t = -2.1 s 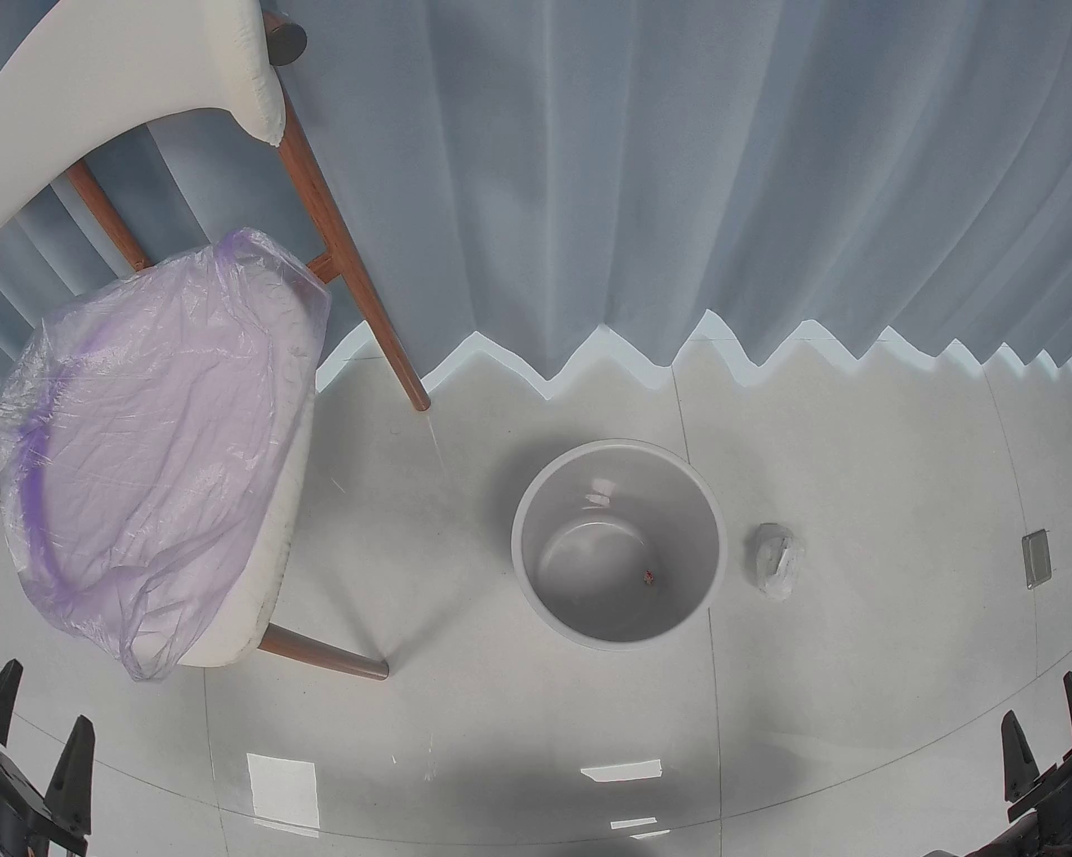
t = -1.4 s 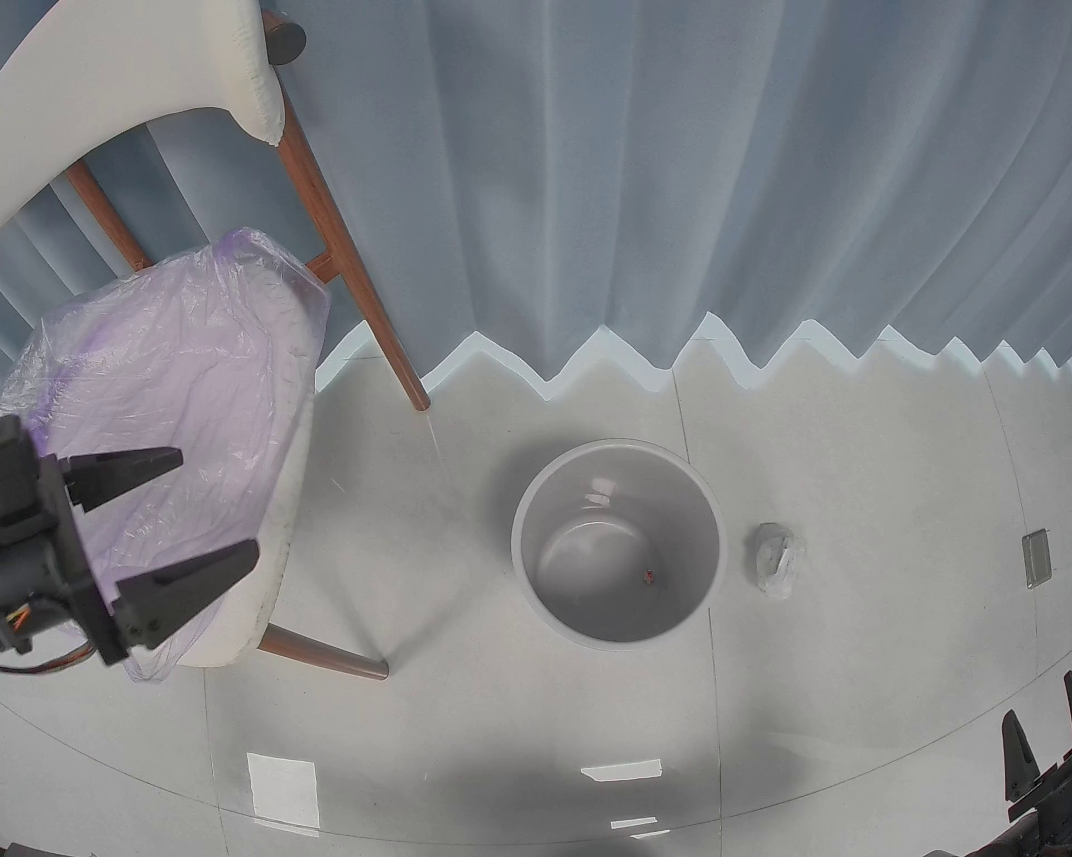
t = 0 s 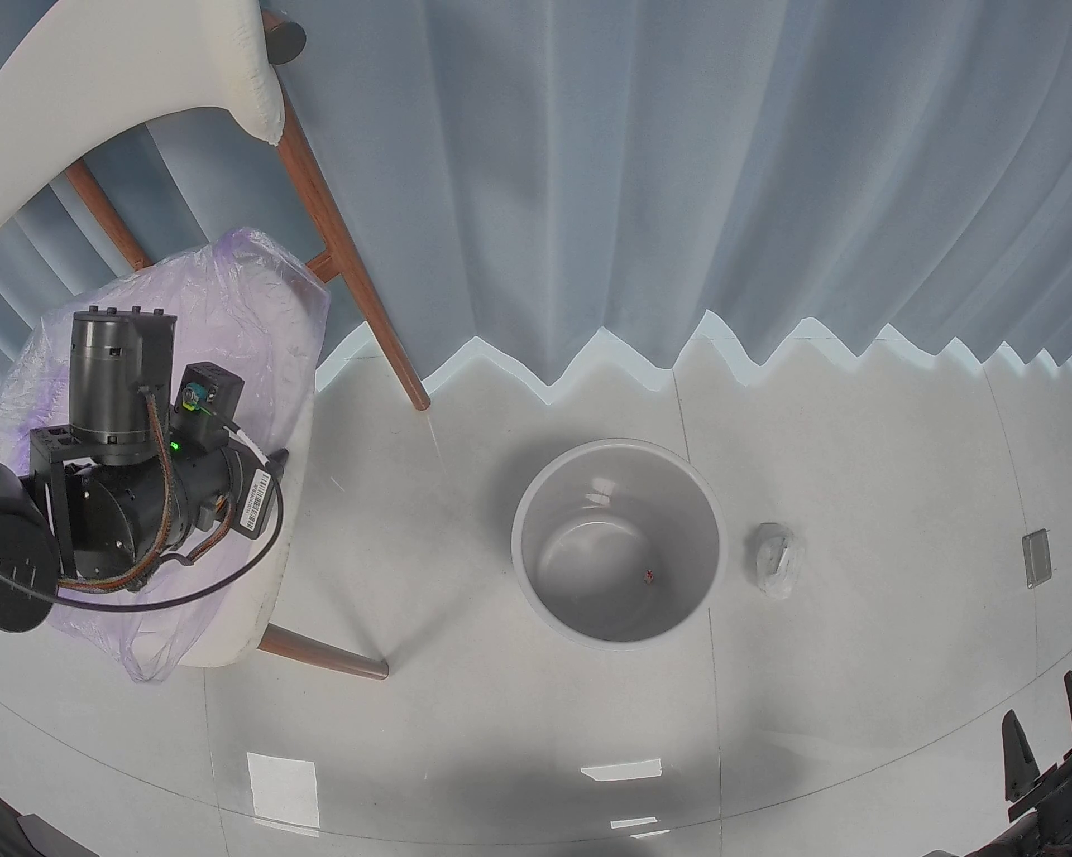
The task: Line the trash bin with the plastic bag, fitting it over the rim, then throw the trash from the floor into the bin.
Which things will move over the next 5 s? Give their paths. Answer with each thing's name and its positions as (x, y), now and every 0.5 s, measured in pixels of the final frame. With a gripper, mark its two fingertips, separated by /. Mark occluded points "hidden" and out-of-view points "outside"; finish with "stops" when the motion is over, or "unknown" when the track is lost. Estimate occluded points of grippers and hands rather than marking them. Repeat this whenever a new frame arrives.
purple plastic bag: (161, 449) (164, 449) (181, 462) (184, 457) (187, 453) (187, 452) (185, 452) (180, 454) (192, 470) (278, 477) (392, 482)
robot's left gripper: (224, 426)/(279, 455) (244, 431)/(249, 433) (230, 470)/(235, 471) (165, 516)/(207, 538) (199, 489)/(294, 556) (232, 451)/(330, 518) (243, 464)/(337, 528) (261, 489)/(268, 493) (252, 489)/(258, 491) (343, 498)/(348, 501) (493, 607)/(497, 617)

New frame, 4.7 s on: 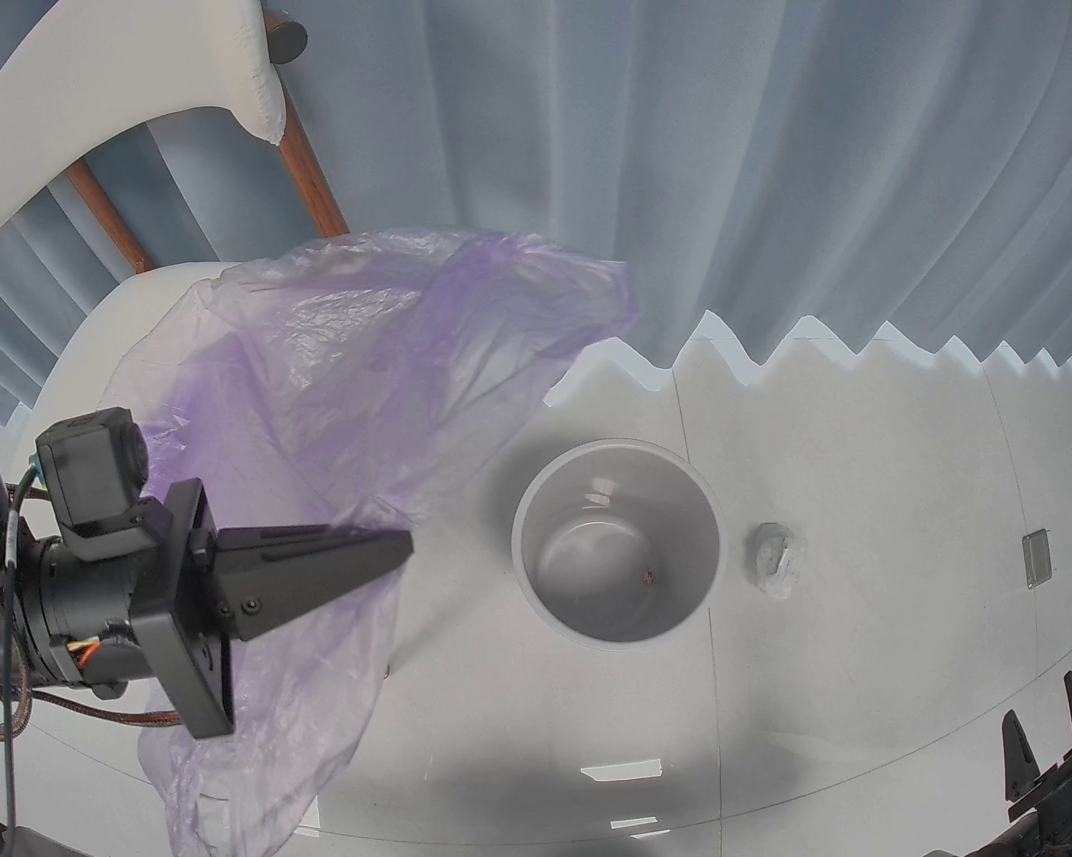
purple plastic bag: (327, 477) (435, 485) (544, 494) (678, 469) (664, 521) (666, 503) (655, 490) (631, 517) (633, 512) (678, 490) (692, 485)
robot's left gripper: (399, 537)/(403, 544) (562, 661)/(567, 674) (690, 588)/(697, 598) (883, 534)/(892, 542) (778, 469)/(785, 474) (781, 410)/(788, 414) (707, 511)/(712, 515) (602, 501)/(607, 504) (606, 504)/(612, 508) (674, 493)/(680, 497) (680, 526)/(686, 530)
robot's right gripper: (1011, 715)/(1066, 680) (1011, 715)/(1066, 680) (1011, 715)/(1066, 680) (1011, 715)/(1067, 680) (1011, 715)/(1067, 680) (1011, 715)/(1067, 680) (1011, 715)/(1067, 680) (1008, 718)/(1065, 680) (1009, 718)/(1065, 679) (993, 715)/(1012, 672) (850, 606)/(885, 597)

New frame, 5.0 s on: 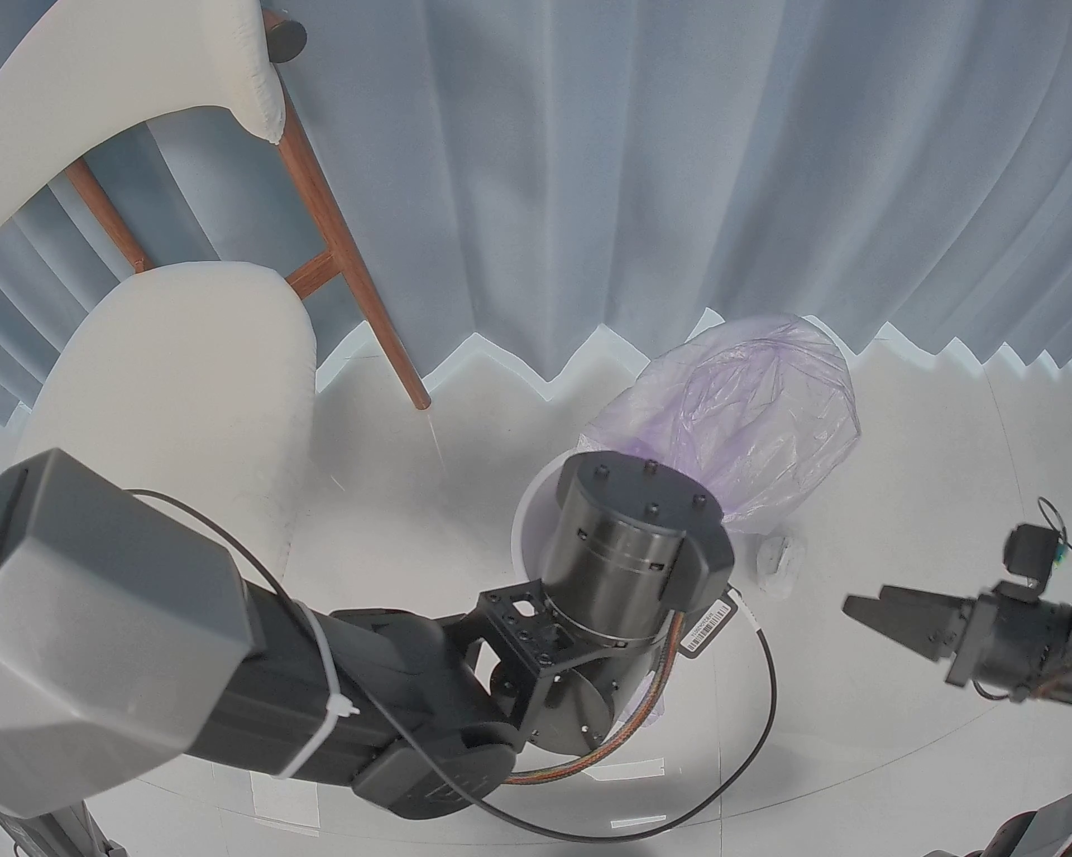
purple plastic bag: (692, 485) (688, 482) (683, 492) (681, 502) (679, 512) (681, 521) (681, 520) (674, 515) (665, 511) (667, 505) (688, 477)
robot's left gripper: (680, 526)/(686, 530) (674, 523)/(680, 528) (671, 510)/(678, 514) (574, 453)/(697, 502) (543, 440)/(665, 491) (485, 475)/(581, 526) (465, 534)/(551, 574) (461, 518)/(552, 549) (549, 704)/(562, 713) (628, 681)/(633, 682) (634, 623)/(638, 623)
robot's right gripper: (850, 606)/(885, 597) (748, 456)/(799, 482) (755, 456)/(759, 457) (752, 471)/(755, 472) (761, 501)/(764, 501) (771, 530)/(774, 530) (790, 478)/(792, 478) (793, 460)/(796, 460) (781, 446)/(783, 447) (784, 437)/(787, 438) (790, 408)/(793, 409)

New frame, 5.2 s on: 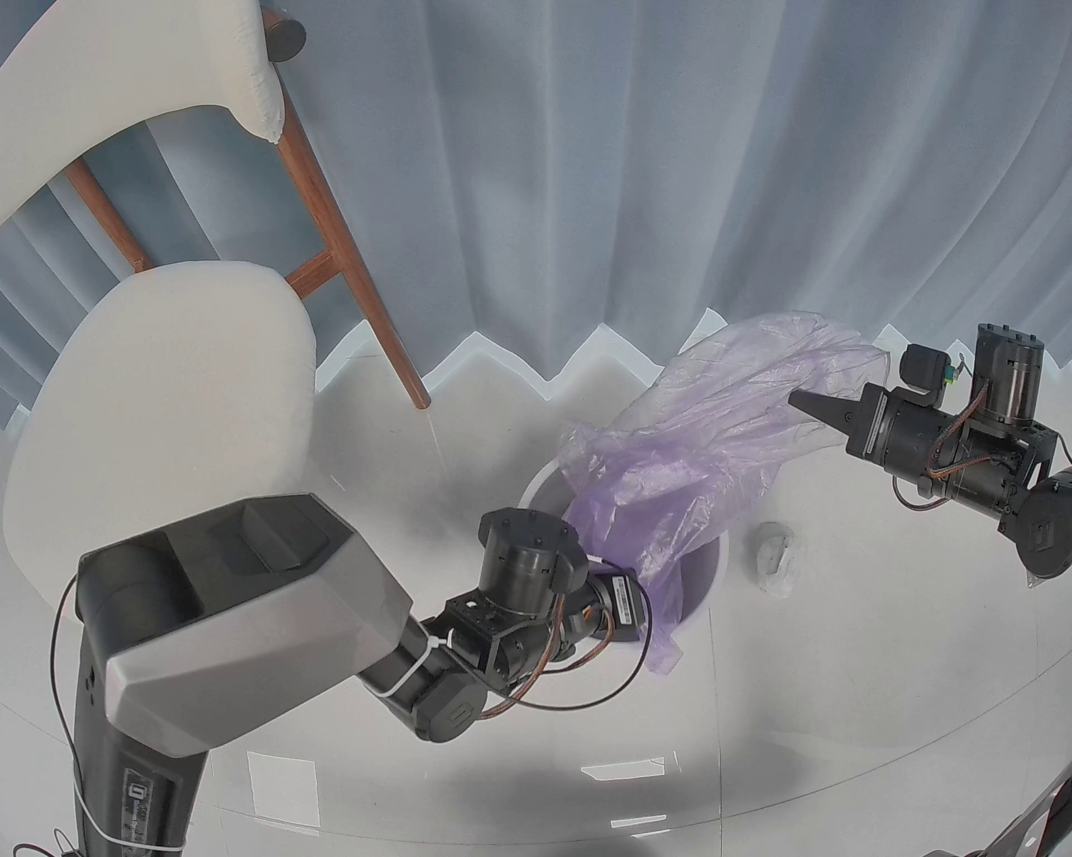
purple plastic bag: (697, 465) (699, 462) (688, 465) (686, 468) (683, 470) (680, 472) (684, 472) (685, 481) (700, 507) (717, 500) (727, 491)
robot's left gripper: (628, 570)/(632, 570) (599, 546)/(604, 545) (632, 551)/(636, 551) (626, 544)/(632, 545) (649, 622)/(654, 623) (644, 580)/(648, 580) (648, 559)/(652, 559) (648, 602)/(654, 602) (543, 539)/(548, 536) (529, 548)/(534, 546) (525, 543)/(535, 543)
robot's right gripper: (795, 403)/(797, 404) (778, 427)/(781, 428) (765, 471)/(768, 471) (744, 484)/(747, 484) (746, 468)/(749, 469) (754, 448)/(757, 449) (754, 457)/(757, 458) (746, 472)/(749, 472) (774, 549)/(777, 549) (813, 542)/(816, 543) (826, 514)/(828, 516)

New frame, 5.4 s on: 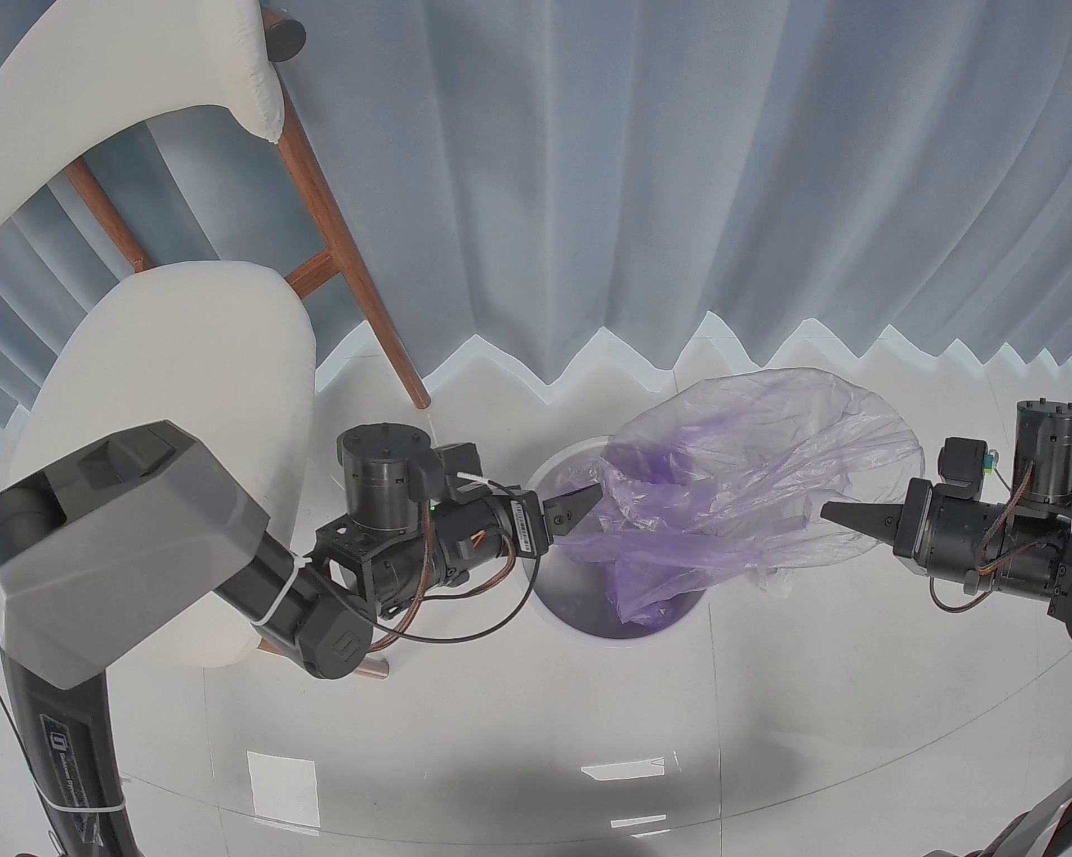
purple plastic bag: (734, 485) (737, 482) (735, 480) (730, 479) (706, 509) (681, 540) (663, 564) (674, 563) (696, 567) (710, 572) (696, 567)
robot's left gripper: (519, 487)/(596, 489) (553, 465)/(625, 491) (597, 465)/(614, 470) (580, 447)/(584, 448) (513, 532)/(518, 533) (512, 583)/(516, 583) (498, 653)/(502, 654) (533, 605)/(537, 605) (519, 582)/(524, 582) (501, 596)/(506, 595) (485, 583)/(489, 582)
robot's right gripper: (828, 515)/(830, 517) (837, 507)/(839, 508) (840, 507)/(842, 509) (837, 505)/(839, 506) (790, 527)/(792, 528) (753, 542)/(755, 542) (753, 597)/(755, 597) (748, 607)/(767, 606) (785, 661)/(819, 651) (845, 676)/(859, 660) (761, 638)/(783, 614)

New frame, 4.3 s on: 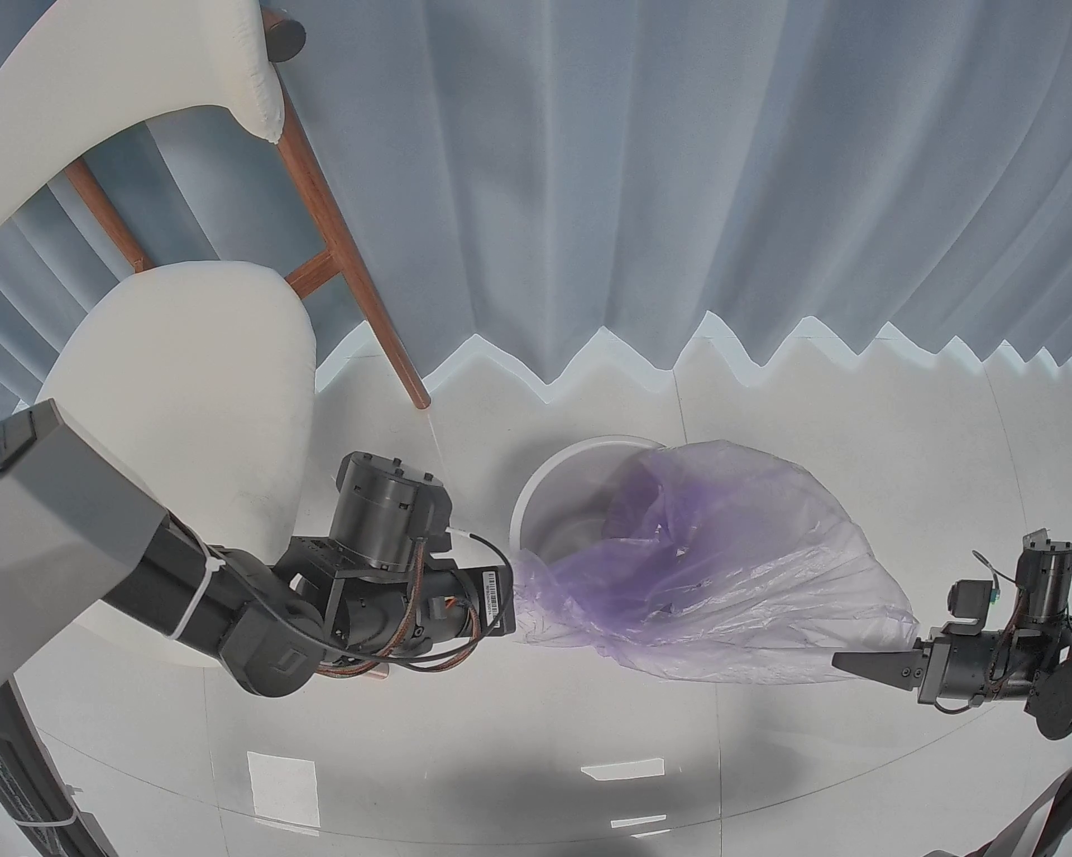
purple plastic bag: (715, 574) (701, 569) (688, 563) (676, 560) (674, 563) (671, 566) (660, 571) (643, 578) (640, 582) (654, 581) (657, 581)
robot's left gripper: (505, 593)/(509, 593) (495, 588)/(500, 587) (477, 578)/(482, 578) (472, 578)/(476, 577) (466, 579)/(470, 578) (464, 581)/(469, 581) (453, 582)/(457, 581) (452, 578)/(457, 577) stops
robot's right gripper: (837, 665)/(853, 650) (815, 648)/(832, 629) (712, 629)/(739, 580) (816, 658)/(827, 617) (886, 587)/(882, 574) (856, 465)/(871, 480) (726, 499)/(727, 500) (647, 572)/(650, 572) (677, 560)/(679, 560) (788, 527)/(791, 527) (729, 447)/(731, 447)

